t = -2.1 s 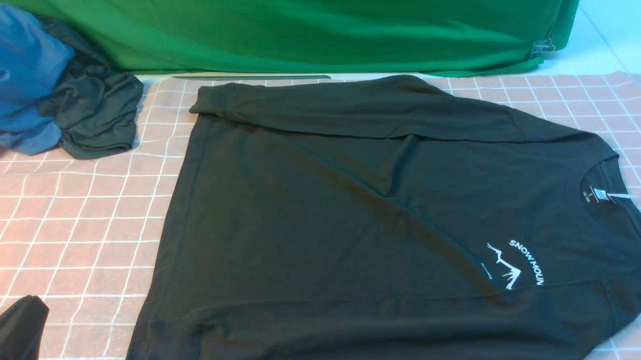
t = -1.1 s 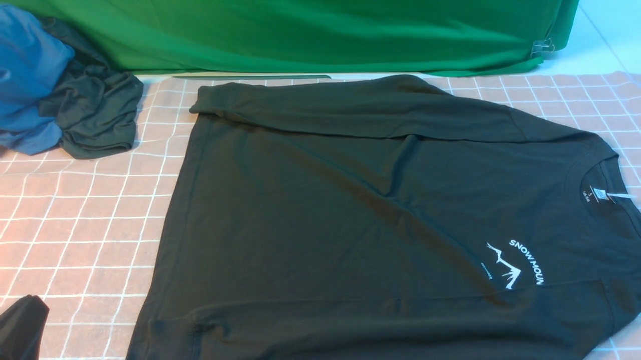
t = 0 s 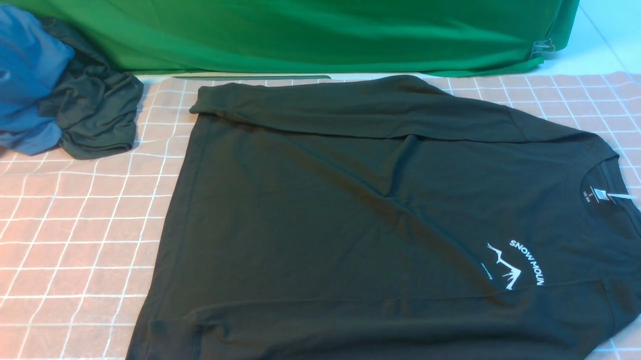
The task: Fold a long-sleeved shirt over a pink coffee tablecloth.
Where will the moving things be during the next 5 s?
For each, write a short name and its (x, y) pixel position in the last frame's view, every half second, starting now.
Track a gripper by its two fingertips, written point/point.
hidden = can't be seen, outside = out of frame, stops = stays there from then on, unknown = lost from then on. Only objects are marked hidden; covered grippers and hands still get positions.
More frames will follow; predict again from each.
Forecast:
robot's left gripper: outside outside (116, 302)/(118, 301) (149, 324)/(150, 324) (138, 319)/(173, 315) (157, 327)/(168, 327) (163, 268)/(167, 268) (174, 216)/(177, 216) (183, 177)/(186, 178) (195, 167)/(198, 167) (206, 131)/(209, 132)
robot's right gripper: outside outside outside (640, 209)/outside (636, 200)/(640, 200) (635, 198)/(640, 197) (635, 198)/(640, 197) stops

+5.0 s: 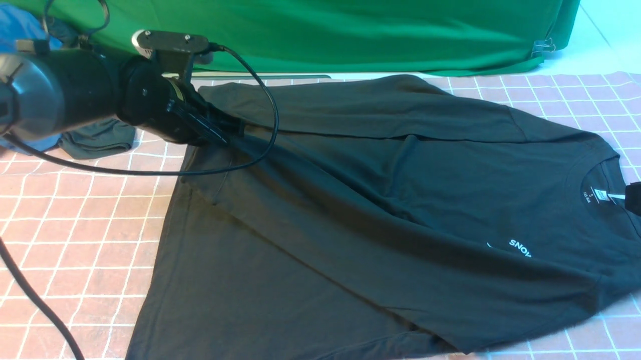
robot's left gripper: (206, 131)/(209, 132) (217, 125)/(220, 126) (209, 131)/(212, 131) (202, 116)/(222, 122) (173, 76)/(181, 73) (180, 97)/(203, 88) (185, 106)/(207, 96) (191, 90)/(191, 90) (183, 71)/(183, 70) (181, 90)/(182, 90) (181, 120)/(207, 112)
robot's right gripper: (634, 194)/outside (633, 194)/outside (632, 198)/(640, 197) (626, 205)/(635, 205) (618, 204)/(627, 204) (616, 212)/(624, 212) (615, 213)/(624, 213) (614, 214)/(624, 214) (613, 214)/(625, 214) (614, 208)/(627, 206) (614, 209)/(627, 207)

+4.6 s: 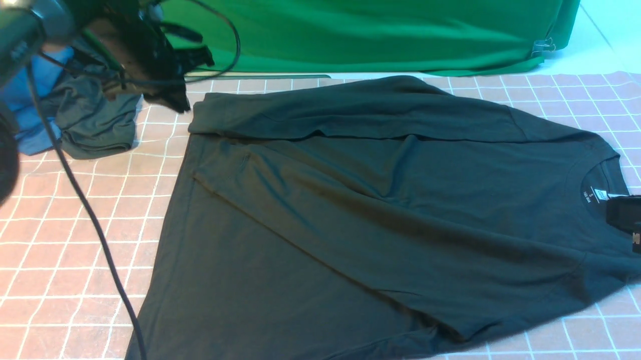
robot's left gripper: (182, 105)/(186, 104) (183, 126)/(212, 117) (190, 116)/(192, 116) (179, 99)/(181, 99) (184, 97)/(186, 96) (197, 128)/(199, 128) (169, 155)/(172, 155) (169, 203)/(171, 203) (159, 253)/(161, 253) (156, 257)/(172, 256) (147, 251)/(158, 249)

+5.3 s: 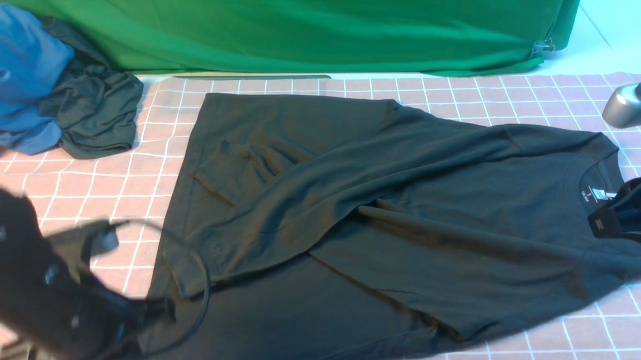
robot's left gripper: (129, 354)/(137, 352) outside/(148, 353) outside (108, 357)/(113, 356) (111, 348)/(115, 348) (111, 347)/(116, 346) (113, 347)/(117, 346) (113, 347)/(118, 346) (116, 342)/(120, 341) stops
robot's right gripper: (598, 224)/(602, 223) (597, 217)/(600, 216) (597, 223)/(601, 222) (597, 296)/(625, 291) (521, 322)/(566, 317) (522, 321)/(567, 310) (525, 306)/(544, 301) (502, 332)/(539, 315) (468, 339)/(497, 308) (473, 347)/(501, 315) (468, 339)/(491, 312)

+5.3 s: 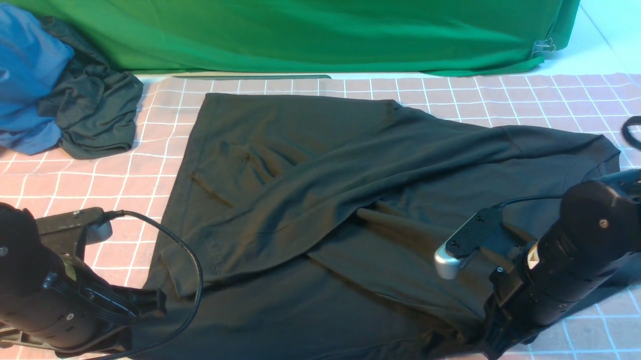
dark long-sleeved shirt: (373, 228) (375, 229) (377, 230) (380, 230) (382, 231) (385, 232) (387, 233) (389, 234) (392, 235) stops
robot's left gripper: (117, 339)/(121, 338) (107, 359)/(111, 358) (113, 324)/(117, 324) (112, 319)/(117, 319) (114, 315)/(119, 314) (123, 302)/(128, 301) (123, 294)/(127, 293) (129, 252)/(133, 251) stops
robot's right gripper: (485, 333)/(487, 330) (501, 350)/(505, 345) (506, 352)/(510, 346) outside/(522, 330) outside/(525, 324) (513, 338)/(517, 332) (535, 338)/(538, 331) (526, 324)/(532, 313) (495, 286)/(516, 263) outside/(544, 356) outside/(527, 352)

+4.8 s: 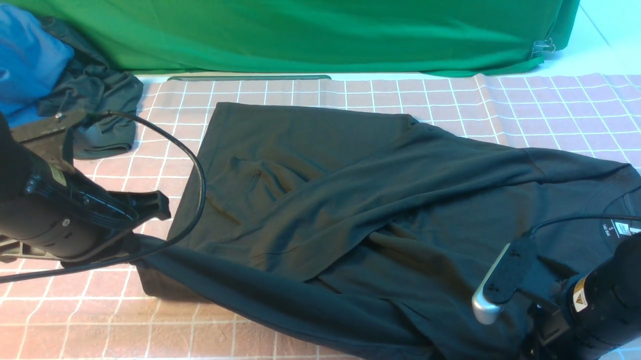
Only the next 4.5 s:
dark long-sleeved shirt: (396, 236) (396, 235) (396, 227) (399, 203) (401, 190) (404, 177) stops
robot's left gripper: (125, 249)/(129, 248) (127, 247)/(131, 246) (142, 224)/(146, 223) (178, 152)/(181, 151) (219, 109)/(222, 108) (235, 102)/(238, 100) (235, 107)/(237, 106) stops
robot's right gripper: outside/(531, 341) outside/(521, 359) (522, 330)/(524, 325) (539, 236)/(542, 233) (534, 177)/(537, 175) (516, 156)/(521, 154) (501, 134)/(521, 125) (458, 173)/(477, 154) (451, 182)/(467, 160) (454, 157)/(456, 154)

